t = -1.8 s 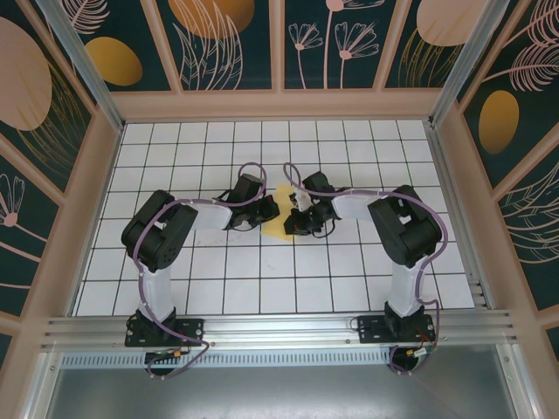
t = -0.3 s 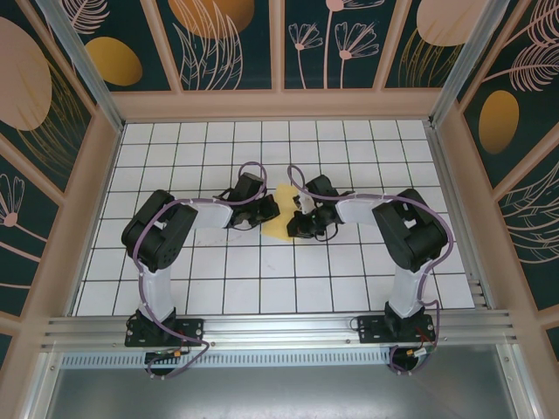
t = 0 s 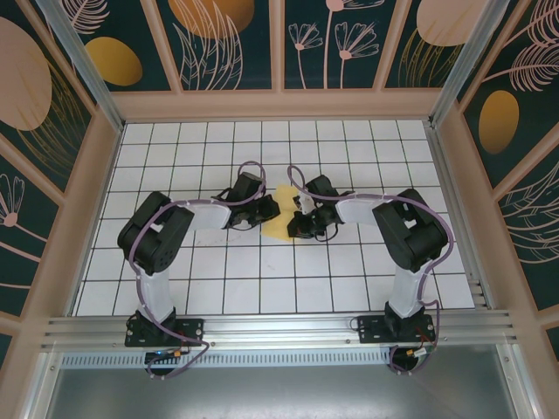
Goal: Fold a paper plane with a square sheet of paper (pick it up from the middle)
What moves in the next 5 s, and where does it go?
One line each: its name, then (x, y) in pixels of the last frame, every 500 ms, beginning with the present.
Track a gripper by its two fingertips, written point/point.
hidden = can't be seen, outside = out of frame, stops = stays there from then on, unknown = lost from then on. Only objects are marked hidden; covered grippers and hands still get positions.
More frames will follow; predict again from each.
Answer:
robot's left gripper: (276, 212)/(278, 211) (282, 218)/(283, 218) (284, 226)/(284, 226) (282, 220)/(282, 220) (275, 213)/(276, 213) (265, 203)/(266, 203) (261, 201)/(266, 199) (265, 208)/(272, 204) (269, 211)/(275, 207) (273, 215)/(279, 211) (278, 212)/(284, 207)
robot's right gripper: (289, 236)/(290, 236) (289, 236)/(290, 236) (289, 236)/(290, 236) (290, 237)/(290, 237) (291, 238)/(291, 238) (290, 237)/(291, 237) (288, 232)/(293, 232) (295, 203)/(304, 205) (294, 213)/(299, 214) (299, 214)/(300, 214) (300, 214)/(301, 214)

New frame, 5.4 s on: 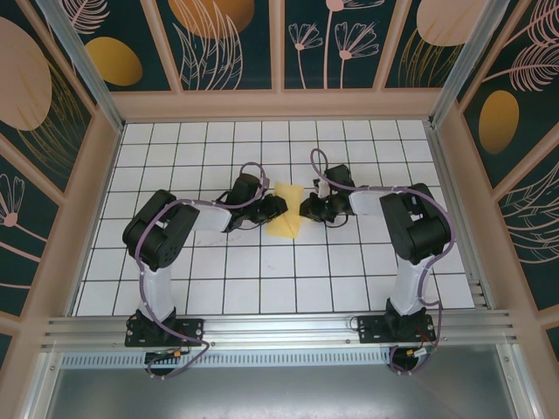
yellow sheet of paper: (286, 210) (279, 198) (253, 175) (231, 185) (244, 179) (252, 191) (255, 195) (256, 196) (266, 204) (277, 212) (277, 212)
robot's left gripper: (283, 211)/(287, 208) (281, 205)/(282, 205) (253, 167)/(254, 167) (243, 188)/(244, 188) (255, 198)/(260, 199) (264, 188)/(286, 189) (219, 188)/(247, 178) (199, 209)/(223, 193) (203, 208)/(226, 192) (239, 200)/(249, 194) (272, 200)/(277, 197)
robot's right gripper: (300, 214)/(302, 214) (315, 181)/(332, 189) (344, 169)/(367, 180) (350, 169)/(373, 181) (350, 176)/(373, 190) (347, 173)/(369, 187) (283, 181)/(294, 184) (244, 189)/(253, 190) (253, 207)/(262, 205) (285, 200)/(298, 202) (294, 213)/(305, 219)

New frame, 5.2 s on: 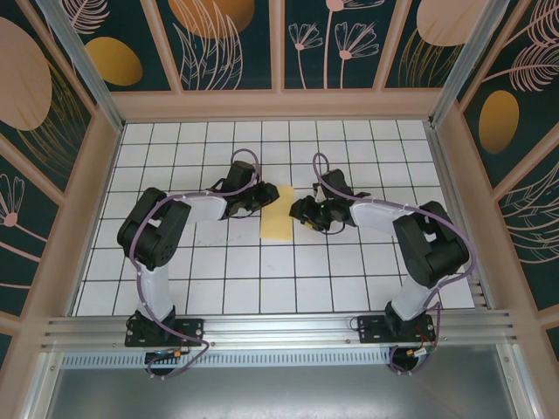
robot's right gripper: (291, 215)/(302, 222) (289, 222)/(299, 228) (283, 227)/(291, 232) (289, 232)/(289, 233) (295, 240)/(295, 240) (289, 229)/(290, 229) (281, 217)/(282, 217) (275, 218)/(276, 218) stops

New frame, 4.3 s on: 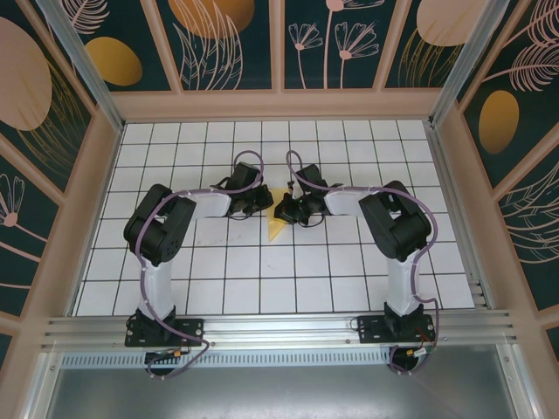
robot's left gripper: (269, 202)/(270, 201) (269, 201)/(270, 201) (269, 202)/(270, 201) (268, 202)/(270, 201) (247, 191)/(250, 189) (254, 204)/(256, 203) (270, 217)/(271, 217) (274, 230)/(275, 229) (275, 233)/(275, 233) stops

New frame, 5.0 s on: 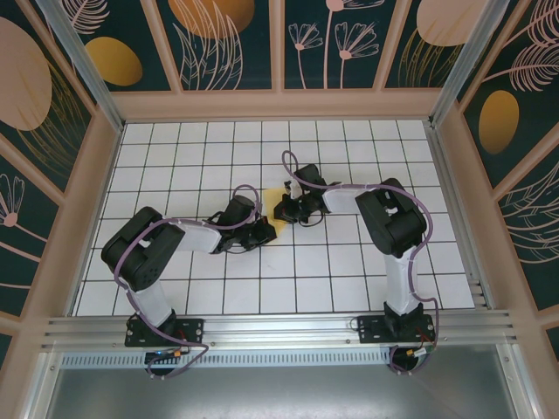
robot's right gripper: (275, 219)/(275, 219) (275, 218)/(275, 219) (275, 219)/(275, 219) (277, 216)/(277, 217) (287, 219)/(287, 219) (285, 220)/(285, 220) (290, 212)/(291, 212) (290, 204)/(291, 204) (286, 218)/(286, 218) (301, 202)/(301, 202) (287, 216)/(288, 216)

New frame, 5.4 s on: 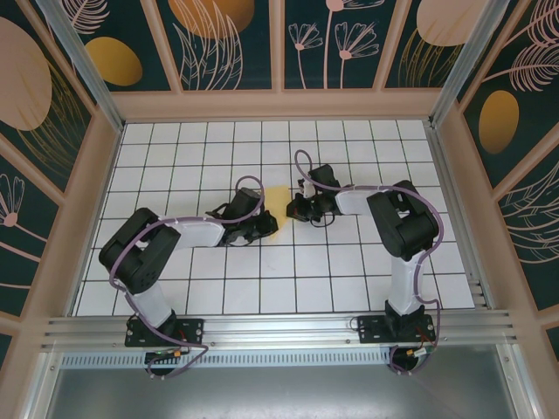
robot's left gripper: (273, 228)/(276, 227) (281, 220)/(281, 220) (284, 220)/(284, 220) (283, 224)/(284, 224) (281, 228)/(281, 228) (274, 237)/(275, 238) (268, 244)/(269, 244) (273, 221)/(274, 221) (275, 218)/(275, 218) (271, 223)/(272, 223) (271, 223)/(272, 223)
robot's right gripper: (287, 215)/(287, 215) (287, 215)/(287, 215) (287, 216)/(287, 216) (287, 215)/(287, 216) (287, 216)/(287, 216) (287, 215)/(288, 216) (287, 215)/(288, 216) (290, 218)/(291, 218) (294, 210)/(301, 215) (293, 215)/(299, 219) (290, 217)/(295, 220)

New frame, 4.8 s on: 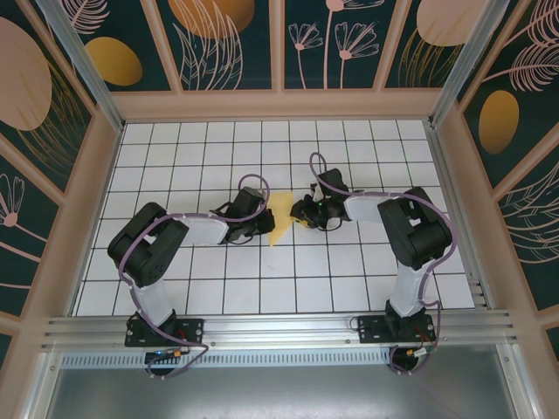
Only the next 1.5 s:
yellow sheet of paper: (281, 214) (286, 209) (292, 205) (297, 201)
robot's left gripper: (271, 223)/(272, 223) (271, 223)/(272, 223) (263, 217)/(269, 216) (264, 207)/(278, 210)
robot's right gripper: (291, 216)/(297, 220) (287, 218)/(291, 221) (291, 215)/(292, 215) (301, 207)/(301, 207)

